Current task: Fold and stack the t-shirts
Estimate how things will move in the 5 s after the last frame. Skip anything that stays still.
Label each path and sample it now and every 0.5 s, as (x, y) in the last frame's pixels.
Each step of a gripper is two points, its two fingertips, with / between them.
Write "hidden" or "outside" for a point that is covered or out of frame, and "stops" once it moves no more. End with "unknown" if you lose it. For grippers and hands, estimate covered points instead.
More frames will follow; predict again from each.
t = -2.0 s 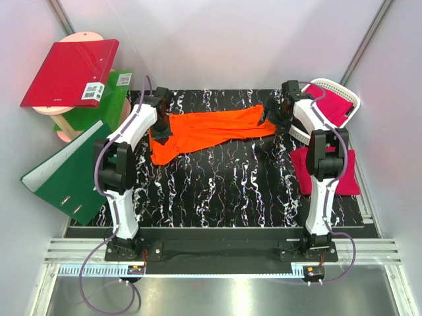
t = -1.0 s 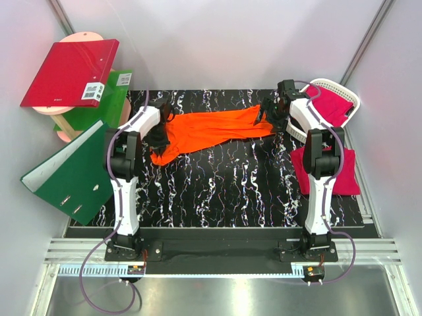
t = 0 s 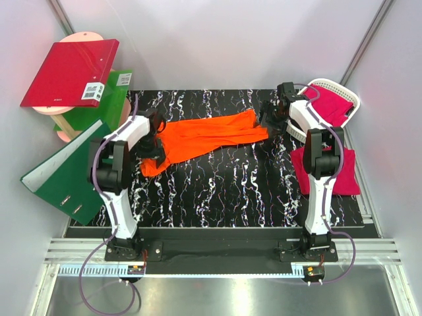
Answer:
orange t-shirt: (198, 138) (198, 138) (198, 138) (198, 139) (203, 135) (205, 134) (206, 134) (206, 134) (213, 142) (226, 151) (227, 151)
robot's left gripper: (135, 169)/(156, 167) (139, 161)/(161, 159) (139, 161)/(162, 158) (143, 160)/(166, 158) (143, 166)/(166, 165) (167, 160)/(167, 160) (170, 151)/(170, 151) (167, 156)/(167, 156) (172, 143)/(172, 143) (186, 140)/(186, 140) (180, 125)/(190, 123)
robot's right gripper: (254, 127)/(270, 134) (249, 111)/(263, 118) (248, 114)/(250, 115) (253, 115)/(253, 115) (257, 104)/(263, 106) (257, 91)/(274, 97) (257, 109)/(257, 109) (257, 129)/(257, 129) (267, 155)/(267, 155) (260, 176)/(260, 176) (247, 134)/(247, 134)

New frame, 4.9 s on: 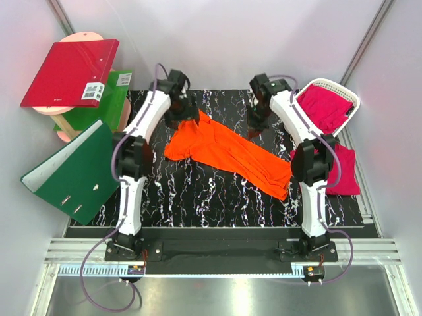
orange t-shirt: (227, 151) (227, 151) (227, 151) (230, 146) (232, 142) (232, 142) (232, 143) (232, 143) (219, 147) (208, 157) (208, 157)
robot's left gripper: (178, 129)/(197, 124) (182, 153)/(182, 153) (179, 159)/(179, 159) (177, 161)/(177, 161) (178, 167)/(178, 167) (230, 155)/(230, 155) (256, 179)/(256, 179) (255, 182)/(255, 182) (218, 182)/(218, 182) (195, 200)/(195, 200) (184, 157)/(201, 153)
robot's right gripper: (248, 140)/(248, 140) (231, 138)/(231, 138) (214, 128)/(214, 128) (215, 128)/(215, 128) (239, 114)/(239, 114) (267, 82)/(267, 82) (289, 101)/(289, 101) (284, 119)/(284, 119) (280, 125)/(280, 125) (270, 130)/(270, 130) (213, 103)/(213, 103)

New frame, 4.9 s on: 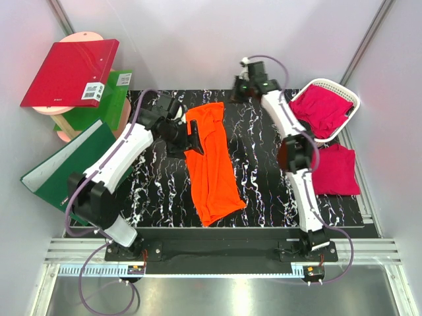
orange t-shirt: (208, 157) (208, 157) (216, 154) (225, 150) (225, 150) (225, 150) (225, 150) (227, 153) (229, 156) stops
robot's left gripper: (187, 158)/(203, 153) (181, 162)/(199, 156) (180, 159)/(198, 153) (180, 161)/(201, 155) (189, 181)/(209, 177) (189, 195)/(210, 191) (194, 189)/(215, 185) (194, 184)/(214, 180) (194, 183)/(214, 180) (193, 182)/(213, 179) (165, 164)/(185, 157)
robot's right gripper: (226, 101)/(226, 101) (208, 126)/(208, 126) (223, 122)/(223, 122) (235, 112)/(249, 113) (246, 154)/(264, 158) (244, 189)/(259, 197) (234, 200)/(248, 206) (240, 200)/(240, 200) (241, 204)/(262, 209) (232, 184)/(245, 188) (218, 198)/(223, 199)

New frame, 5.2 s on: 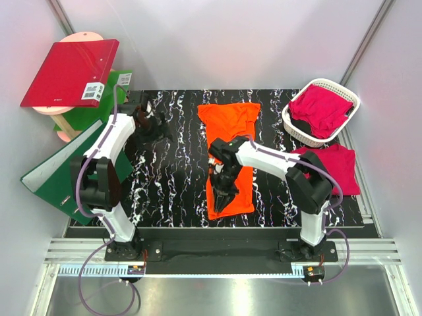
robot's left gripper: (153, 150)/(173, 141) (152, 157)/(172, 148) (153, 159)/(172, 150) (155, 158)/(174, 150) (158, 158)/(177, 150) (160, 159)/(179, 150) (169, 167)/(189, 160) stops
robot's right gripper: (215, 211)/(219, 212) (212, 220)/(218, 220) (217, 211)/(217, 211) (219, 201)/(219, 201) (232, 210)/(232, 210) (227, 213)/(249, 205) (226, 202)/(237, 198) (232, 207)/(235, 205) (245, 202)/(245, 202) (235, 196)/(235, 196) (227, 203)/(227, 203)

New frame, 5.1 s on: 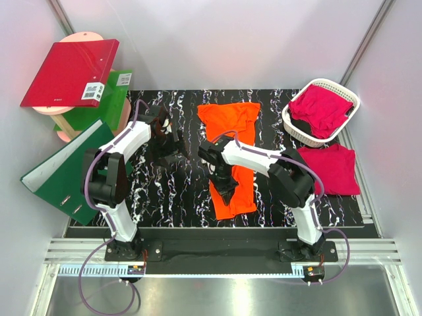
orange t-shirt: (231, 157) (231, 157) (231, 157) (231, 157) (231, 157) (231, 156) (230, 147) (229, 138) (228, 135) stops
robot's left gripper: (169, 167)/(189, 159) (169, 167)/(189, 159) (178, 180)/(197, 172) (206, 195)/(225, 189) (208, 212)/(228, 206) (224, 212)/(224, 212) (218, 187)/(218, 187) (213, 160)/(214, 160) (216, 152)/(217, 152) (205, 144)/(221, 137) (202, 140)/(202, 140)
robot's right gripper: (227, 204)/(227, 204) (242, 202)/(242, 202) (257, 166)/(276, 169) (246, 186)/(263, 194) (249, 204)/(266, 213) (252, 206)/(253, 207) (246, 188)/(246, 188) (239, 158)/(239, 158) (239, 147)/(239, 147) (240, 137)/(252, 141) (241, 125)/(241, 125)

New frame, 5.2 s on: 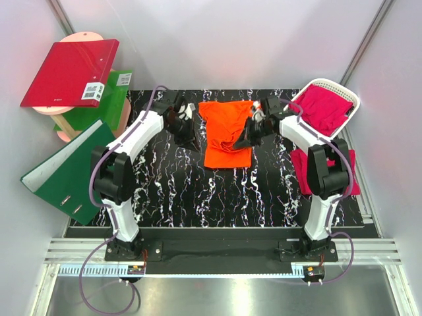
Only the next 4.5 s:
orange t-shirt: (228, 134) (228, 134) (228, 134) (228, 134) (228, 134) (228, 124) (228, 124) (228, 124) (228, 129) (228, 135)
robot's left gripper: (199, 150)/(199, 150) (196, 155)/(196, 155) (195, 157)/(195, 157) (194, 158)/(196, 157) (195, 157)/(197, 157) (195, 158)/(197, 158) (191, 156)/(209, 150) (193, 156)/(211, 148) (207, 151)/(208, 150) (206, 158)/(206, 158)
robot's right gripper: (234, 147)/(234, 147) (229, 163)/(229, 163) (223, 133)/(223, 133) (231, 132)/(231, 132) (233, 143)/(233, 143) (229, 125)/(229, 125) (242, 125)/(255, 134) (246, 142)/(256, 154) (243, 144)/(245, 149) (247, 157)/(247, 157)

